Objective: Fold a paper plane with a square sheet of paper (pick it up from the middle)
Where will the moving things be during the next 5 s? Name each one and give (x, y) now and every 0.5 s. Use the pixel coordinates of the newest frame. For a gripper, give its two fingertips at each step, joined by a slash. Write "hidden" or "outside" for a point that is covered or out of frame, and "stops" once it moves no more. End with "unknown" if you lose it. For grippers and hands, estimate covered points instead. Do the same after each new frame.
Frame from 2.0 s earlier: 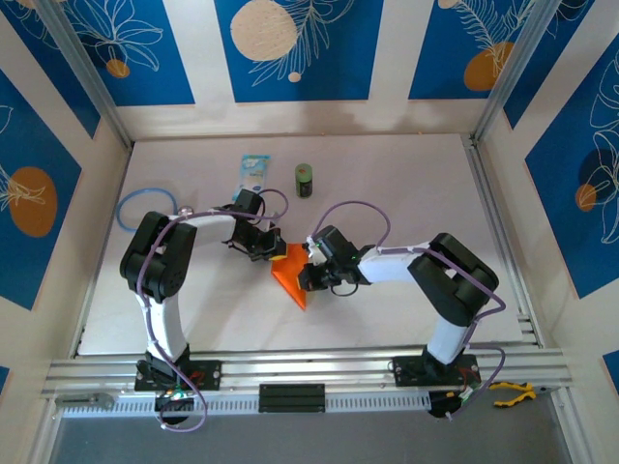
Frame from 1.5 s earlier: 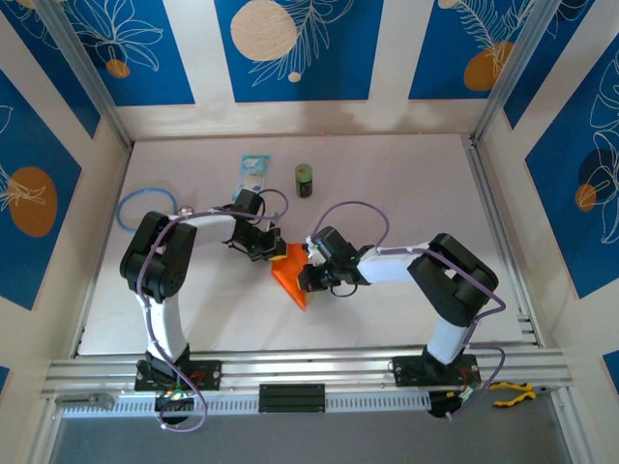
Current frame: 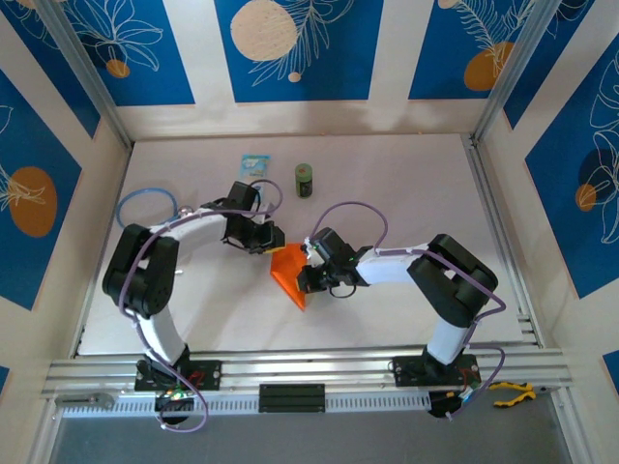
robot's left gripper: (279, 248)/(284, 246) (278, 270)/(278, 270) (285, 277)/(285, 276) (286, 281)/(287, 281) (285, 285)/(285, 285) (287, 282)/(287, 282) (289, 279)/(290, 279) stops
robot's right gripper: (301, 285)/(301, 285) (300, 285)/(300, 285) (300, 285)/(300, 285) (300, 285)/(301, 285) (300, 285)/(300, 285) (303, 273)/(312, 273) (300, 287)/(300, 287) (293, 288)/(293, 288) (299, 295)/(299, 295) (311, 304)/(311, 304) (296, 286)/(297, 286)

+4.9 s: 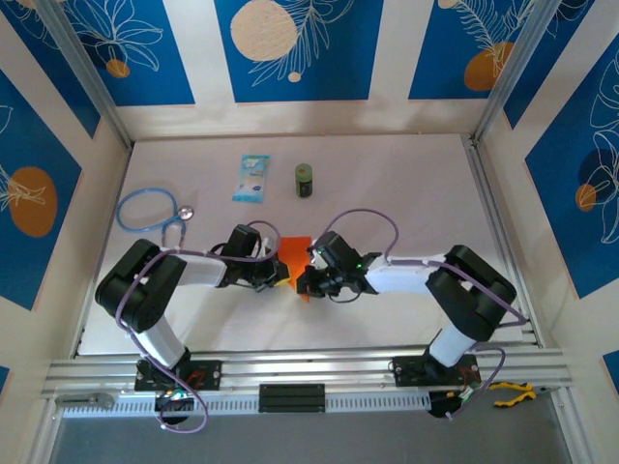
robot's left gripper: (290, 278)/(291, 278) (290, 278)/(290, 278) (295, 278)/(296, 278) (284, 273)/(285, 272) (270, 263)/(270, 262) (290, 272)/(290, 272) (288, 277)/(288, 277) stops
robot's right gripper: (298, 289)/(299, 289) (300, 288)/(301, 288) (301, 288)/(301, 288) (302, 289)/(302, 289) (304, 291)/(304, 291) (306, 292)/(306, 292) (302, 288)/(302, 288) (296, 289)/(297, 289) (314, 305)/(314, 305) (310, 301)/(310, 301) (318, 304)/(319, 304)

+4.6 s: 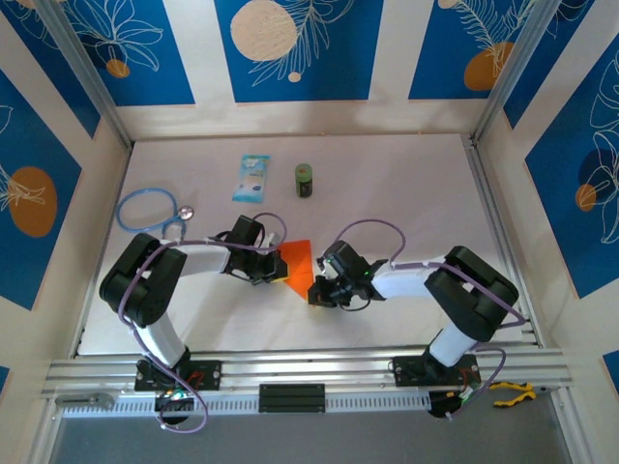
robot's left gripper: (287, 276)/(287, 276) (287, 276)/(287, 276) (287, 276)/(287, 276) (286, 274)/(286, 274) (277, 264)/(282, 262) (265, 264)/(271, 262) (263, 266)/(269, 263) (263, 266)/(269, 263) (263, 266)/(269, 264) (266, 266)/(274, 261) (270, 272)/(278, 266)
robot's right gripper: (310, 301)/(311, 301) (318, 304)/(319, 304) (306, 296)/(308, 296) (309, 284)/(316, 285) (317, 276)/(328, 279) (308, 269)/(315, 271) (306, 271)/(311, 272) (305, 274)/(311, 275) (306, 273)/(307, 273) stops

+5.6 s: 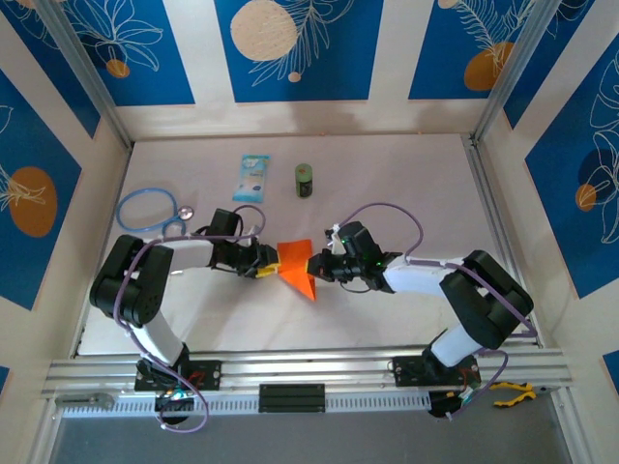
orange folded paper: (297, 264) (297, 265) (297, 264) (296, 263) (292, 262) (288, 262) (284, 262) (282, 264) (280, 266) stops
robot's left gripper: (274, 269)/(280, 264) (274, 270)/(281, 264) (278, 268)/(281, 265) (279, 265)/(279, 265) (273, 258)/(273, 257) (268, 261)/(268, 260) (269, 261)/(270, 260) (269, 261)/(270, 261) (266, 260)/(271, 255) (261, 263)/(272, 253) (262, 264)/(272, 255)
robot's right gripper: (307, 268)/(307, 268) (307, 266)/(307, 266) (306, 266)/(306, 266) (311, 272)/(312, 272) (310, 276)/(321, 276) (295, 286)/(307, 278) (284, 283)/(293, 274) (292, 283)/(298, 277) (295, 283)/(296, 282) stops

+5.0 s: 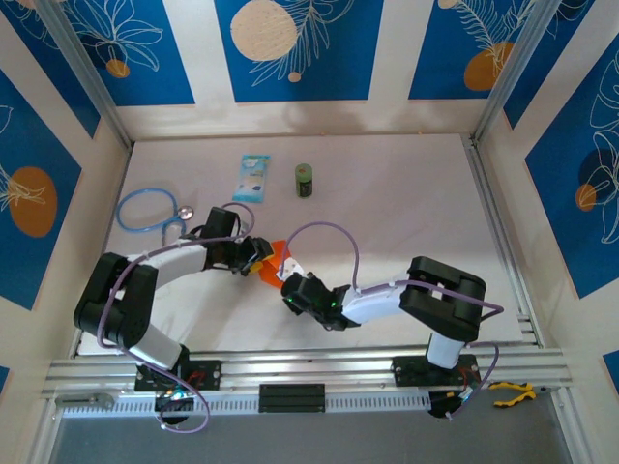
robot's left gripper: (262, 264)/(272, 255) (266, 259)/(267, 258) (266, 258)/(266, 257) (267, 257)/(267, 257) (267, 256)/(267, 256) (266, 254)/(267, 253) (266, 254)/(267, 254) (252, 255)/(264, 246) (254, 253)/(262, 247) (263, 257)/(265, 256) (268, 260)/(270, 259)

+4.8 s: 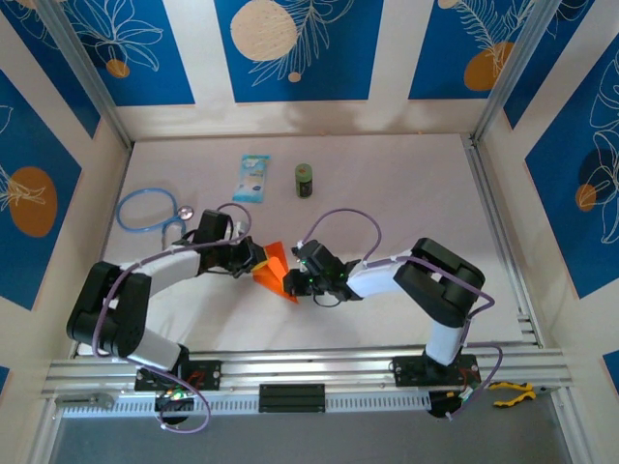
robot's left gripper: (266, 261)/(267, 259) (271, 262)/(271, 261) (263, 267)/(264, 266) (261, 273)/(261, 273) (260, 276)/(260, 276) (259, 272)/(260, 272) (272, 262)/(273, 262) (274, 261)/(274, 261) (275, 263)/(275, 263) (277, 263)/(278, 263) (279, 266)/(279, 266)

